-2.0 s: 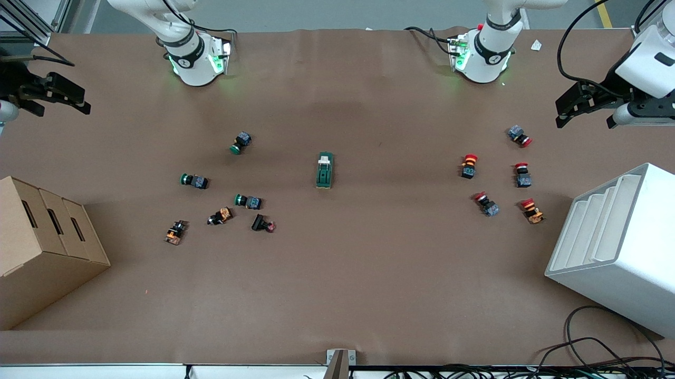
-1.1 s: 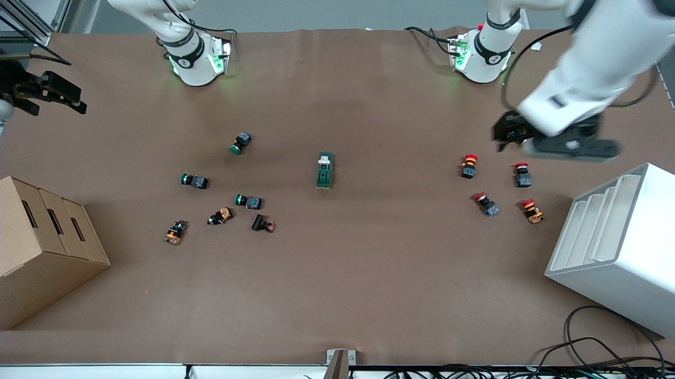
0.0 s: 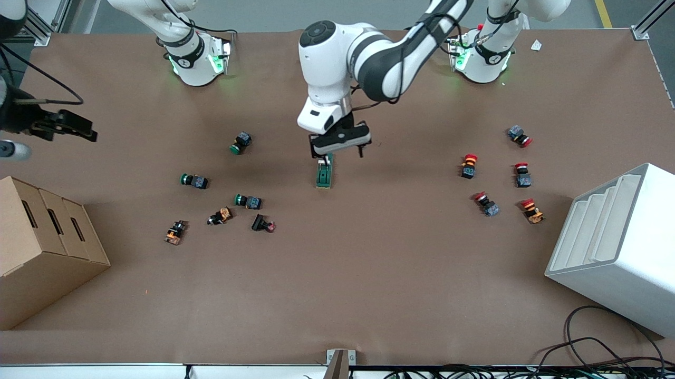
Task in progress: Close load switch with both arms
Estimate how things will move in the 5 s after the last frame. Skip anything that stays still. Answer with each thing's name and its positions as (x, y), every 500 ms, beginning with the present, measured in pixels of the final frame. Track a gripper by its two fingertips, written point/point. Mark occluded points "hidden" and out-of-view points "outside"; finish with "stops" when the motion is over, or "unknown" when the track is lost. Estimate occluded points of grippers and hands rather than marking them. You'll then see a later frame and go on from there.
white load switch lever: (324, 160) (324, 160) (324, 160) (324, 160) (324, 160) hidden (324, 160) (324, 161) (324, 162) (324, 166) (324, 174)
robot's left gripper: (329, 164)/(361, 156) (309, 154)/(337, 149) (311, 156)/(337, 155) (314, 161)/(339, 161) stops
robot's right gripper: (53, 136)/(94, 137) (112, 144)/(147, 150) (162, 155)/(194, 166) (222, 163)/(251, 175) (269, 165)/(295, 176) (303, 163)/(326, 173) (317, 157)/(339, 166) (324, 155)/(345, 165) (328, 155)/(349, 166) (329, 156)/(350, 167) (327, 170)/(348, 181)

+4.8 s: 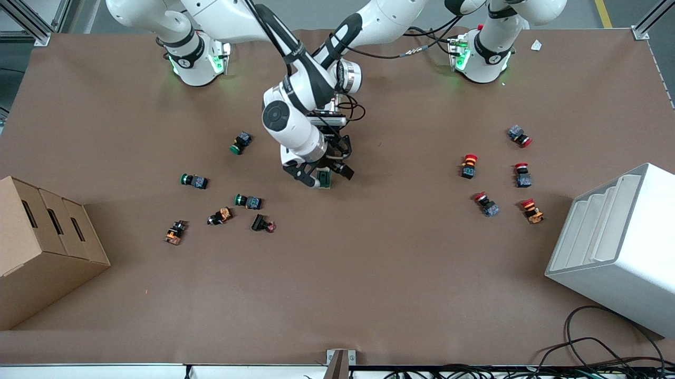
white load switch lever: (324, 171) (323, 177) (323, 183) stops
robot's left gripper: (315, 166)/(340, 167) (315, 166)/(340, 167) (315, 166)/(340, 167) (315, 166)/(340, 167) (315, 166)/(340, 167) (312, 166)/(338, 167) (305, 170)/(333, 168) (297, 173)/(327, 169) (320, 175)/(352, 167) (350, 195)/(384, 182) (427, 214)/(467, 205)
robot's right gripper: (329, 165)/(350, 177) (326, 172)/(347, 183) (327, 178)/(348, 190) (324, 181)/(345, 193) (287, 194)/(311, 206) (216, 214)/(244, 224) (144, 203)/(178, 208) (79, 192)/(116, 193) (50, 184)/(90, 186) (58, 175)/(97, 177) (46, 158)/(86, 160)

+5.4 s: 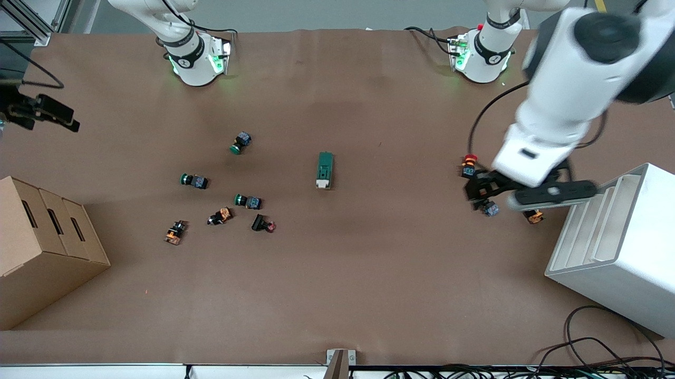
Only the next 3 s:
robot's left gripper: (474, 208)/(517, 203) (553, 166)/(603, 167) (566, 142)/(613, 143) (556, 121)/(602, 121) (557, 119)/(603, 119) (567, 117)/(612, 118) (569, 116)/(615, 118)
robot's right gripper: (35, 127)/(77, 129) (33, 115)/(75, 116) (30, 113)/(74, 115) (24, 115)/(69, 116) (29, 116)/(73, 117) stops

